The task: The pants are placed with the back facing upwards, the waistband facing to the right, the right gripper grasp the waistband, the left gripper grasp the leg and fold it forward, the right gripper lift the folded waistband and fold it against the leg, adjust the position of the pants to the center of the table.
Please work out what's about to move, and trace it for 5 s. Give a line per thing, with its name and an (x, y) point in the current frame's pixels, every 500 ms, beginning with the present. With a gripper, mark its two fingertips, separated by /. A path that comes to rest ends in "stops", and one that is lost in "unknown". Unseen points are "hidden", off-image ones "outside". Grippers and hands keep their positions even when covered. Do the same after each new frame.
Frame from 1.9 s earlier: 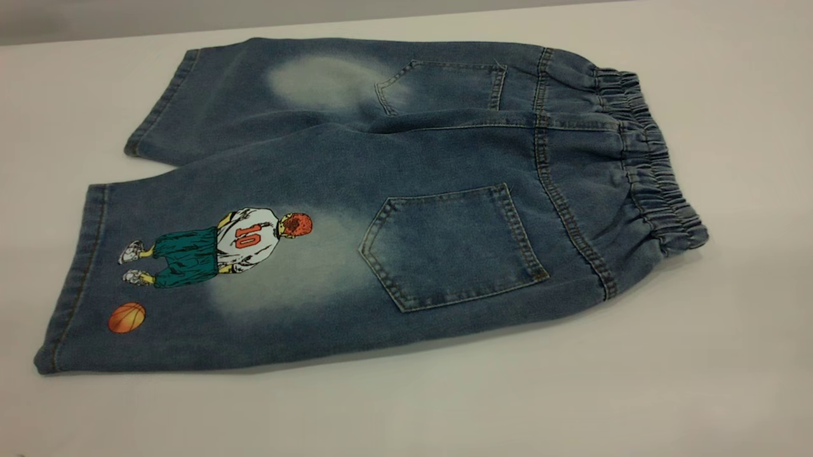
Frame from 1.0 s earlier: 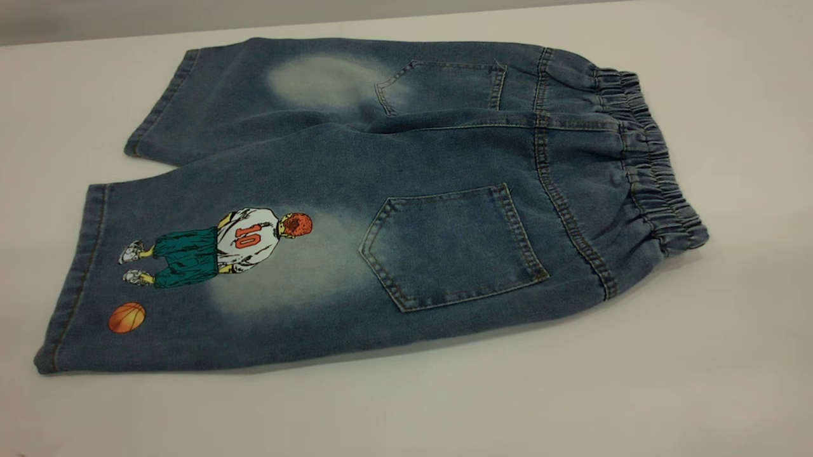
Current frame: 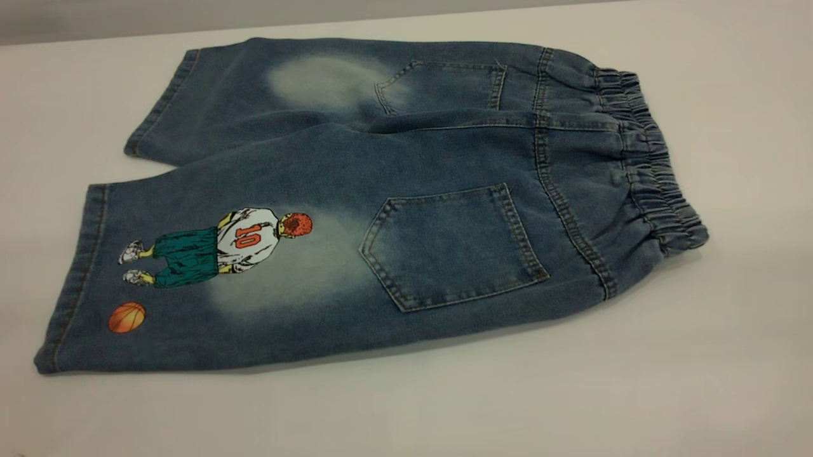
right gripper: outside outside outside outside outside (727, 0)/(763, 15) (708, 68)/(748, 102) (689, 151)/(729, 195) (680, 190)/(721, 231) (670, 204)/(712, 243) (661, 196)/(699, 236)

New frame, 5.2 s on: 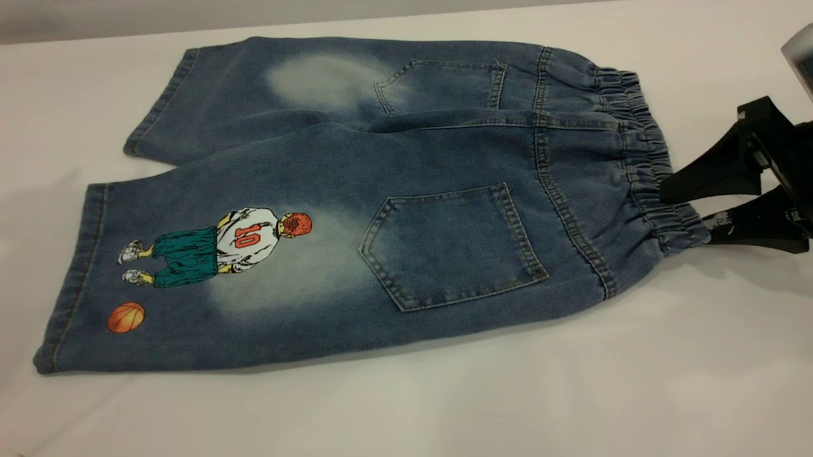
left gripper: outside outside outside outside outside outside outside outside (102, 181)/(174, 187) (78, 314)/(153, 323) (77, 377)/(152, 386)
right gripper: (661, 192)/(697, 232) (659, 197)/(695, 238) (643, 211)/(676, 251) (645, 197)/(670, 231) (655, 198)/(664, 211) (667, 152)/(674, 164) (670, 81)/(678, 94) (660, 72)/(669, 84) (673, 74)/(682, 85) stops

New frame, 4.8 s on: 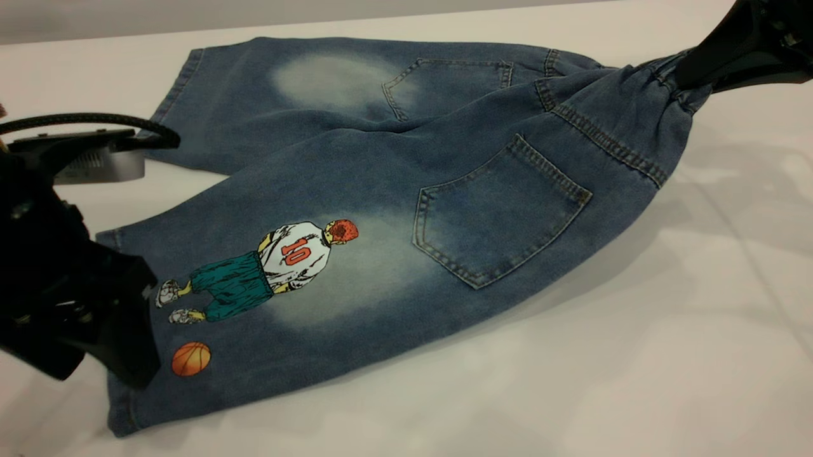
blue denim shorts: (377, 204) (377, 204) (377, 204) (377, 204) (377, 204) (378, 204) (382, 203) (385, 194) (391, 170) (403, 123) (382, 89)
left gripper: (69, 373)/(145, 382) (89, 383)/(162, 393) (103, 394)/(178, 401) (109, 386)/(184, 391) (113, 387)/(185, 393) (121, 388)/(180, 394) (145, 381)/(171, 384) (149, 335)/(161, 335) (135, 256)/(147, 255) (147, 104)/(161, 102) outside
right gripper: (676, 72)/(685, 84) (676, 72)/(685, 84) (676, 72)/(685, 84) (676, 72)/(685, 84) (676, 72)/(685, 84) (676, 72)/(685, 84) (676, 72)/(685, 84) (675, 60)/(684, 71) (672, 14)/(681, 27) outside outside

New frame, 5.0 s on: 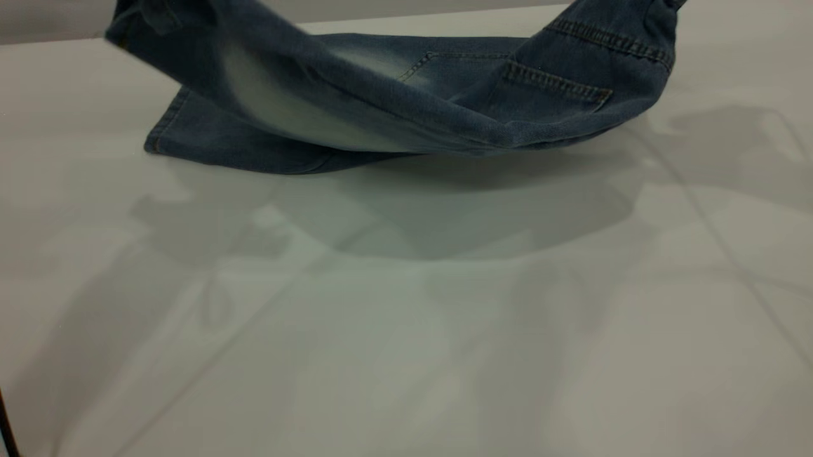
blue denim shorts: (382, 90) (383, 77) (380, 74) (376, 72) (372, 70) (361, 74) (364, 87) stops
right gripper: outside outside outside outside outside (628, 0)/(659, 0) (641, 0)/(675, 1) (636, 8)/(670, 41) (620, 28)/(650, 81) (606, 36)/(631, 91) (586, 29)/(610, 84)

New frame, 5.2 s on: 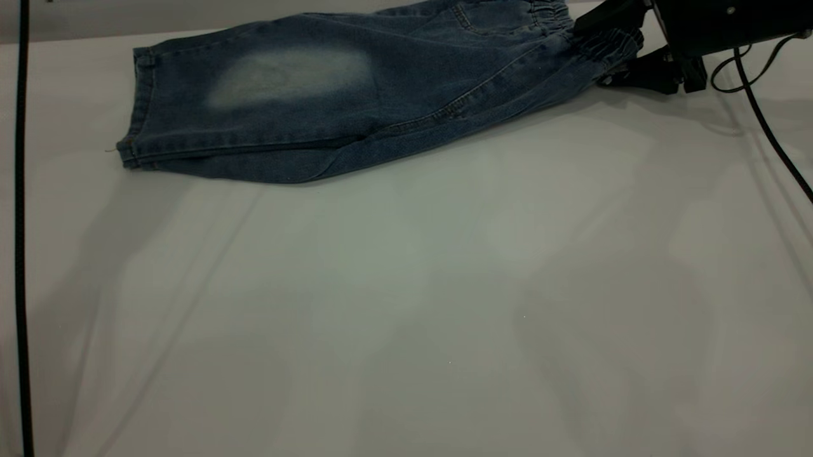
blue denim shorts: (362, 90) (363, 88) (371, 83) (366, 84) (355, 85) (345, 85) (339, 85) (338, 85) (338, 85) (334, 85) (319, 86)
left gripper: outside outside outside (356, 27)/(398, 37) (388, 53)/(430, 69) (388, 69)/(428, 87) (358, 58)/(399, 78) (285, 7)/(328, 27) (289, 58)/(329, 73) (293, 97)/(330, 108) (293, 98)/(330, 109)
right gripper: (574, 27)/(600, 80) (571, 39)/(584, 60) (581, 16)/(589, 24) (572, 2)/(579, 10) outside outside outside outside outside outside outside

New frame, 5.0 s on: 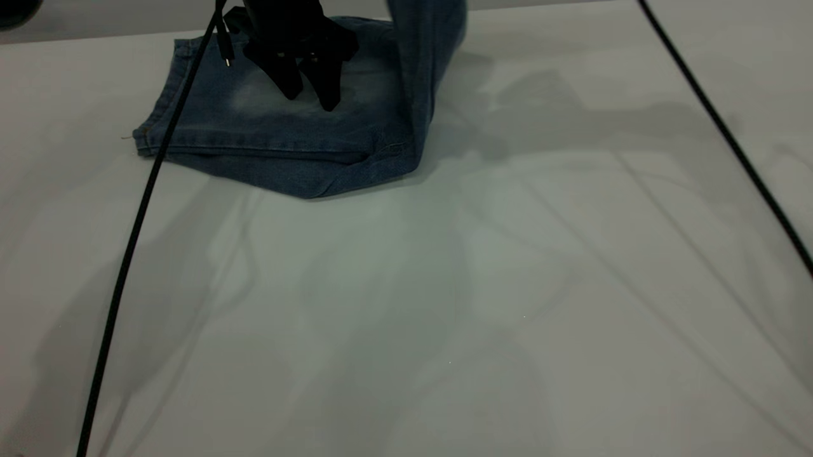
blue denim shorts: (318, 86) (302, 88) (303, 91) (305, 94) (298, 96) (274, 104) (266, 111) stops
right gripper: outside outside outside outside outside (203, 43)/(212, 56) (185, 29)/(218, 46) (154, 4)/(229, 28) outside outside outside

